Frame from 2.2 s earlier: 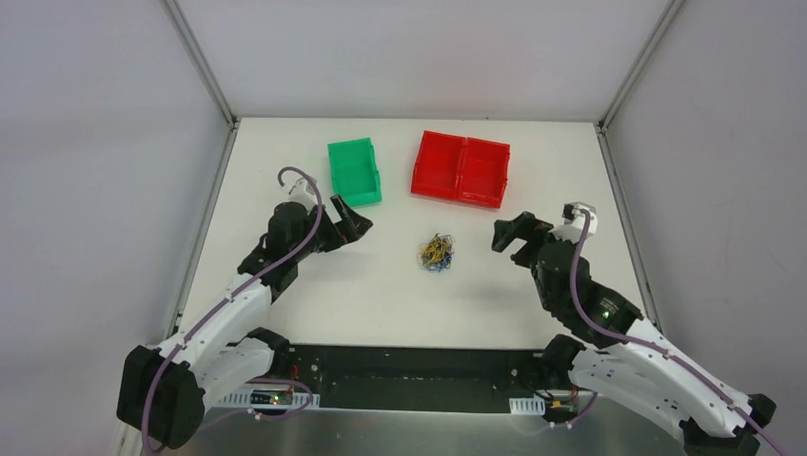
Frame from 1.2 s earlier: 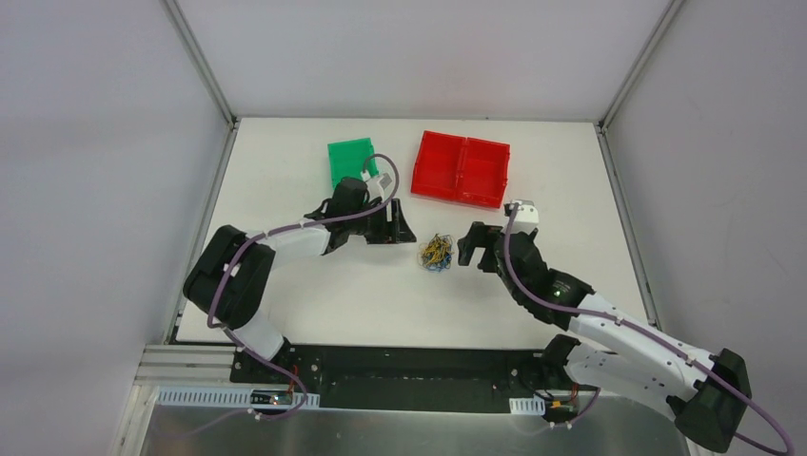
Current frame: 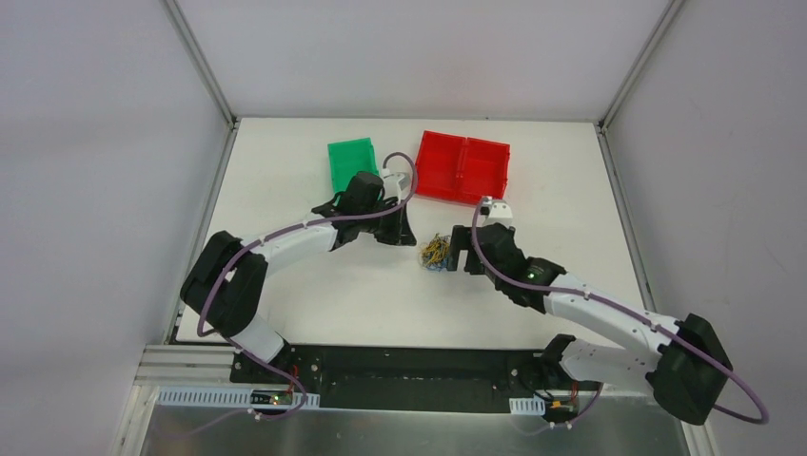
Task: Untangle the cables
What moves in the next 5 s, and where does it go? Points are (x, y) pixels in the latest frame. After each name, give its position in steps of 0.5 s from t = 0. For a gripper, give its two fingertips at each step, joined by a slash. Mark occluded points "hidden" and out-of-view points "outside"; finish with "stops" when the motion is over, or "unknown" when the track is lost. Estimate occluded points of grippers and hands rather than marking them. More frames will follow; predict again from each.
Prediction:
yellow cable: (435, 251) (435, 250) (435, 250) (433, 243) (423, 233) (397, 231) (386, 234) (375, 236) (367, 238) (366, 235) (370, 229)
blue cable: (438, 254) (438, 254) (439, 254) (442, 247) (448, 238) (471, 239) (466, 245) (461, 251) (458, 256) (462, 257) (489, 251)
black cable: (438, 252) (438, 252) (439, 252) (441, 245) (449, 236) (471, 239) (466, 243) (460, 247) (457, 251) (460, 253) (488, 248)
yellow cable: (436, 251) (437, 251) (437, 251) (438, 245) (445, 235) (465, 237) (461, 242) (458, 246) (455, 249) hidden hidden
robot's left gripper: (418, 241)/(418, 241) (410, 252)/(422, 254) (416, 252)/(426, 253) (423, 250)/(423, 250) (380, 227)/(380, 227) (325, 221)/(325, 221) (294, 233)/(294, 233) (277, 241)/(277, 240) (302, 226)/(302, 226) (302, 224)/(302, 224) (291, 226)/(291, 226)
robot's right gripper: (448, 252)/(481, 252) (445, 254)/(465, 256) (445, 260)/(445, 260) (453, 249)/(453, 249) (487, 237)/(487, 237) (524, 235)/(524, 235) (546, 241)/(546, 241) (553, 242)/(553, 242) (468, 244)/(494, 251) (438, 246)/(471, 241) (479, 239)/(505, 241)

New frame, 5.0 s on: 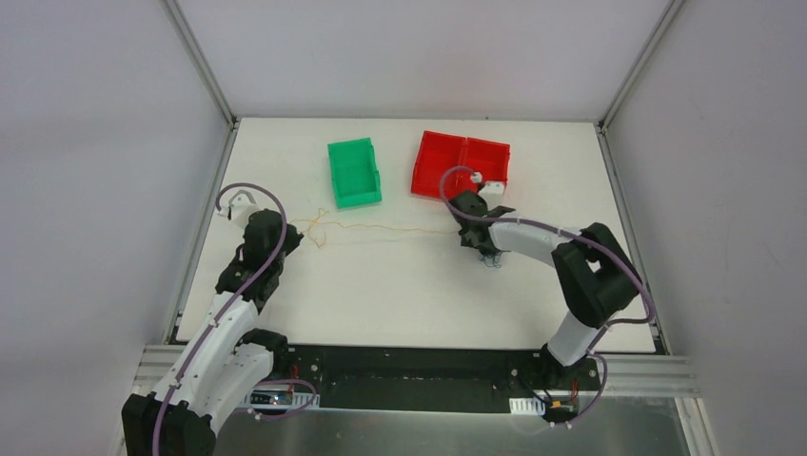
yellow cable: (369, 229) (381, 232) (353, 245) (354, 246) (355, 246) (358, 247) (379, 244) (395, 241) (404, 240) (419, 238) (422, 240)
blue cable: (488, 251) (520, 254) stops
black cable: (487, 248) (520, 252) (522, 250) hidden hidden hidden hidden (522, 247) stops
robot's left gripper: (291, 226)/(291, 225) (273, 234)/(273, 234) (276, 236)/(280, 232) (321, 233)/(352, 223) (344, 233)/(377, 231) (373, 245)/(373, 245) (421, 225)/(421, 225) (405, 191)/(406, 192) (355, 226)/(382, 230) (358, 241)/(393, 243) (382, 246)/(403, 245)
robot's right gripper: (478, 239)/(504, 241) (523, 240)/(539, 253) (512, 238)/(529, 249) (491, 243)/(514, 252) (489, 239)/(515, 249) (487, 239)/(513, 249) (475, 233)/(504, 241) (484, 228)/(513, 238) stops

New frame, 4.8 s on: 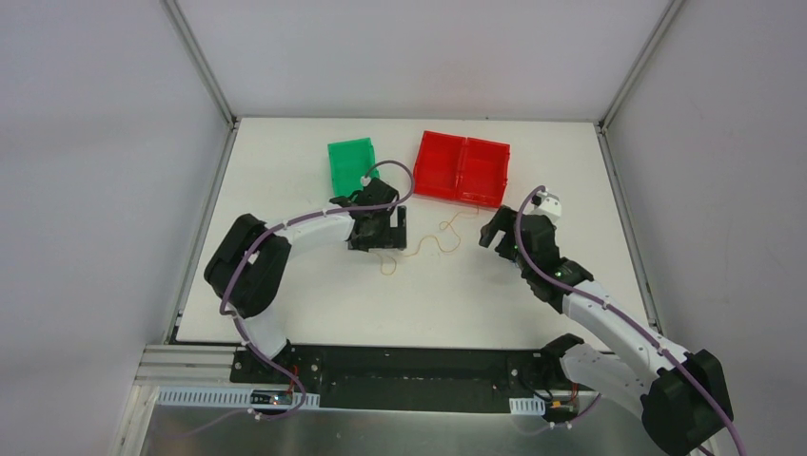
yellow cable: (421, 239) (422, 241) (429, 241) (427, 241) (425, 238) (423, 235) (421, 232) (441, 182) (451, 165) (467, 163) (475, 161)
robot's left gripper: (370, 248)/(404, 247) (399, 246)/(399, 246) (401, 229)/(401, 229) (399, 226)/(400, 226) (399, 227)/(399, 227) (397, 229)/(398, 229) (400, 226)/(400, 226) (439, 161)/(439, 161) (447, 127)/(447, 127) (469, 116)/(469, 116) (483, 130)/(483, 130)
robot's right gripper: (484, 228)/(513, 239) (484, 229)/(513, 240) (480, 230)/(511, 241) (452, 247)/(477, 250) (449, 245)/(449, 245) (443, 243)/(457, 244) (445, 245)/(445, 245) (440, 194)/(440, 194) (465, 166)/(465, 166) (480, 159)/(480, 159) (487, 159)/(487, 159)

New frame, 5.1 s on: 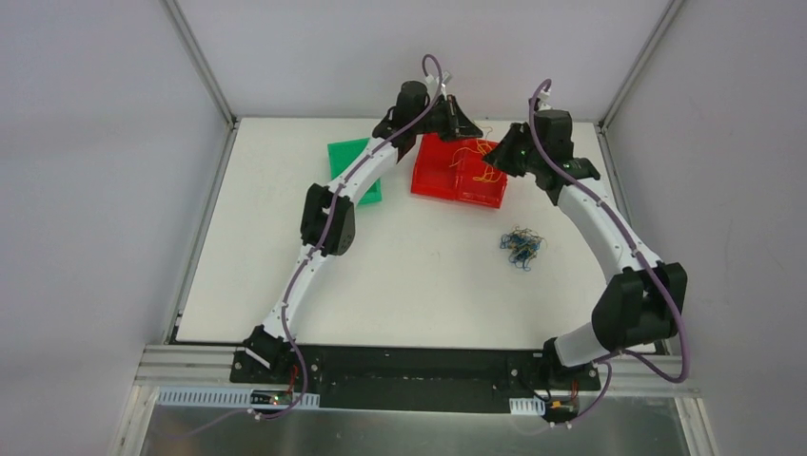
yellow cable: (477, 161) (474, 167) (480, 180) (474, 185) (475, 185) (475, 185) (475, 187) (474, 189) stops
robot's left gripper: (484, 131)/(484, 131) (478, 141)/(478, 140) (479, 164)/(479, 164) (468, 162)/(481, 163) (454, 155)/(474, 157) (420, 157)/(447, 158) (394, 193)/(420, 193) (383, 224)/(408, 225) (369, 210)/(396, 211) stops
robot's right gripper: (485, 158)/(485, 158) (480, 161)/(480, 161) (485, 156)/(494, 161) (493, 151)/(507, 159) (492, 164)/(510, 173) (488, 181)/(500, 185) (484, 209)/(493, 211) (462, 219)/(485, 222) (451, 227)/(466, 222) (462, 215)/(462, 215) (469, 179)/(469, 179)

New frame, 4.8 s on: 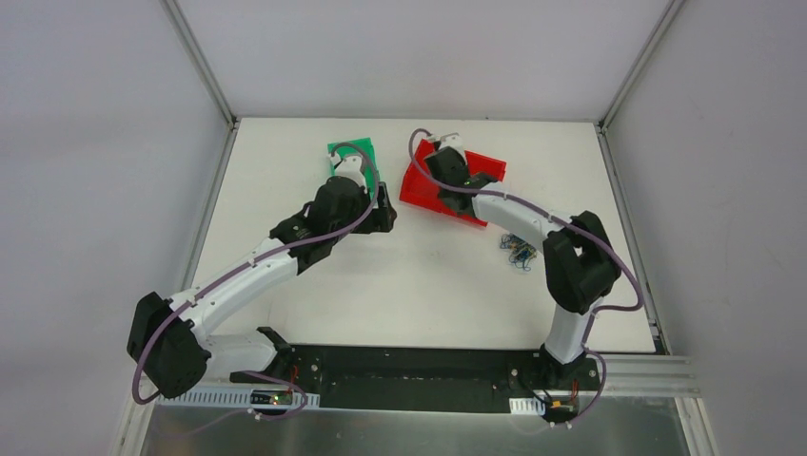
blue cable: (521, 249) (521, 249) (521, 249) (521, 249) (508, 252) (472, 259) (463, 258) (450, 243) (434, 231) (412, 218) (396, 228)
black cable: (522, 247) (522, 247) (522, 247) (522, 247) (508, 249) (470, 255) (461, 256) (450, 241) (442, 230) (433, 217) (416, 231)
yellow cable: (523, 244) (523, 244) (523, 244) (523, 244) (509, 246) (469, 251) (460, 253) (451, 242) (434, 231) (412, 219) (399, 229)
robot's left gripper: (368, 211)/(396, 212) (369, 214)/(397, 216) (372, 214)/(400, 216) (381, 218)/(410, 221) (384, 222)/(413, 225) (403, 229)/(430, 234) (429, 245)/(449, 254) (433, 241)/(448, 254) (443, 236)/(444, 237) (405, 216)/(405, 216) (378, 215)/(378, 215)
robot's right gripper: (460, 192)/(460, 192) (466, 186)/(467, 186) (464, 167)/(484, 170) (519, 213)/(538, 222) (516, 233)/(516, 233) (468, 238)/(468, 238) (454, 237)/(454, 237) (448, 217)/(448, 217) (439, 221)/(439, 221) (513, 193)/(513, 193) (514, 200)/(525, 208)

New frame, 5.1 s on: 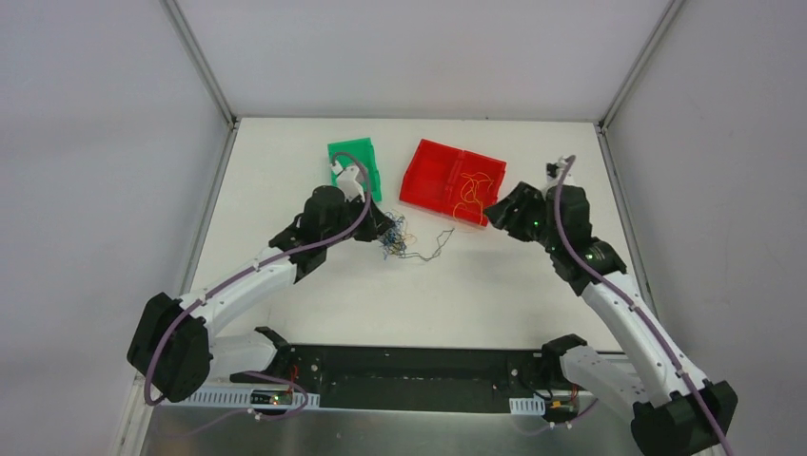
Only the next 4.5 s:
blue cable: (392, 237) (425, 244) (427, 233) (393, 228) (372, 227) (415, 250) (417, 263) (422, 249) (431, 216) (423, 229)
black cable: (409, 243) (439, 257) (442, 245) (405, 236) (381, 235) (426, 272) (424, 280) (421, 267) (415, 238) (410, 234)
yellow cable: (397, 238) (423, 248) (432, 235) (437, 229) (443, 235) (452, 297) (441, 316) (438, 294) (431, 240) (421, 241)
robot's left gripper: (394, 221)/(394, 221) (422, 231)/(422, 231) (416, 223)/(416, 223) (338, 212)/(338, 212) (322, 215)/(322, 215) (410, 231)/(410, 231) (423, 240)/(423, 240) (421, 239)/(421, 239) (358, 207)/(358, 207) (315, 212)/(316, 212)
robot's right gripper: (485, 210)/(499, 216) (434, 246)/(453, 243) (454, 230)/(454, 230) (547, 210)/(547, 210) (570, 220)/(570, 220) (464, 226)/(482, 227) (427, 254)/(439, 245) (423, 255)/(427, 252) (493, 211)/(493, 211) (576, 220)/(576, 220)

